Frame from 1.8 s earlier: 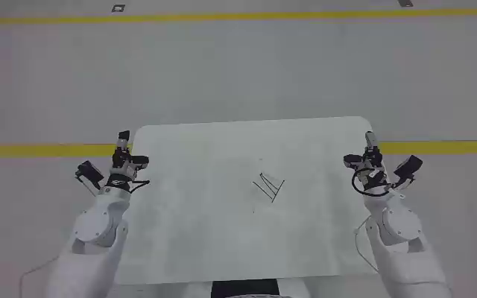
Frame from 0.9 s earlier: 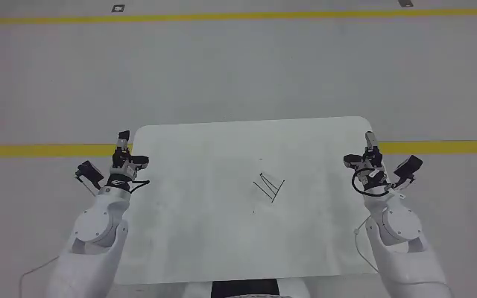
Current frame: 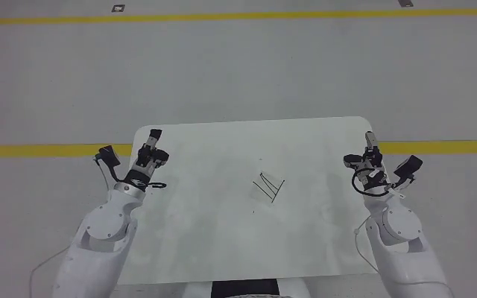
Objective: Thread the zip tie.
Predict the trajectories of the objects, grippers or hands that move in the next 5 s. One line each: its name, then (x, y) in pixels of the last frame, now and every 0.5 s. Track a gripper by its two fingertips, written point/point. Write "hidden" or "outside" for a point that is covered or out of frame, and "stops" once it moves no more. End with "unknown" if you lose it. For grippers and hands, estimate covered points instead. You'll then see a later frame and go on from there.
robot's left gripper: (163, 151)/(158, 130) (199, 163)/(217, 153) (220, 164)/(241, 163) (238, 165)/(257, 161) (252, 176)/(276, 172) (253, 176)/(277, 173) (253, 176)/(277, 173) (244, 186)/(274, 177) (240, 185)/(270, 175) (244, 182)/(273, 170) (255, 183)/(286, 171)

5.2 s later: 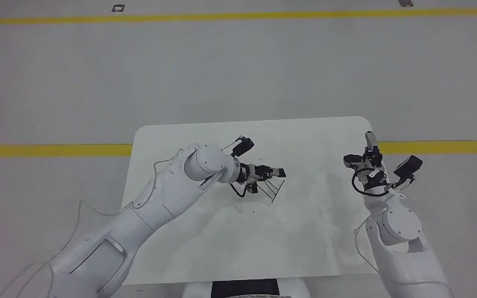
robot's left gripper: (256, 185)/(286, 172) (254, 185)/(283, 169) (257, 185)/(286, 167) (258, 188)/(288, 171) (254, 185)/(283, 168) (250, 184)/(279, 168) (250, 184)/(279, 168) (244, 183)/(274, 169) (239, 192)/(271, 175) (241, 193)/(272, 176) (242, 194)/(275, 178)

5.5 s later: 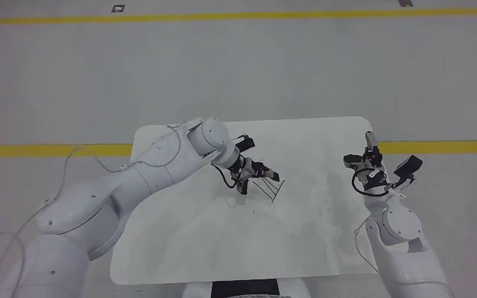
robot's left gripper: (245, 189)/(280, 176) (249, 189)/(284, 177) (250, 187)/(286, 176) (251, 187)/(287, 177) (252, 188)/(288, 179) (260, 191)/(280, 186) (257, 193)/(279, 188) (254, 193)/(280, 187) (257, 193)/(281, 187) (259, 194)/(280, 189) (259, 195)/(278, 191)

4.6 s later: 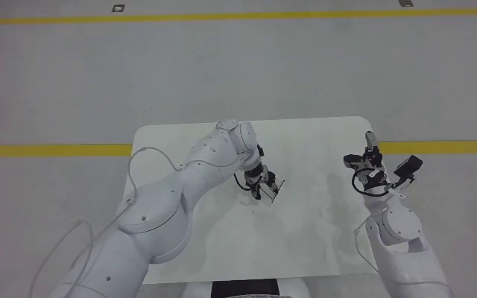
robot's left gripper: (259, 195)/(279, 190) (259, 194)/(277, 190) (260, 193)/(275, 189) (262, 192)/(275, 189) (259, 190)/(272, 187) (259, 188)/(272, 186) (260, 187)/(272, 185) (258, 189)/(270, 187) (257, 190)/(268, 189) (255, 190)/(266, 189) (257, 186)/(266, 185)

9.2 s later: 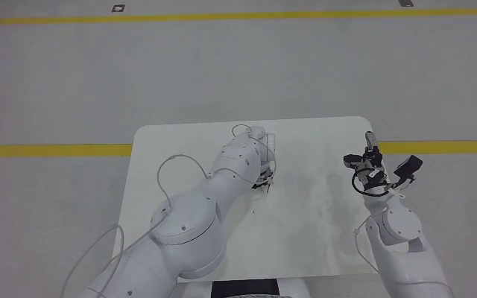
robot's left gripper: (254, 182)/(267, 183) (256, 183)/(263, 183) (256, 182)/(264, 182) (256, 183)/(265, 183) (261, 183)/(261, 183) (264, 182)/(264, 182) (263, 186)/(264, 186) (262, 185)/(263, 185) (265, 191)/(266, 191) (262, 195)/(262, 195) (262, 192)/(262, 192)

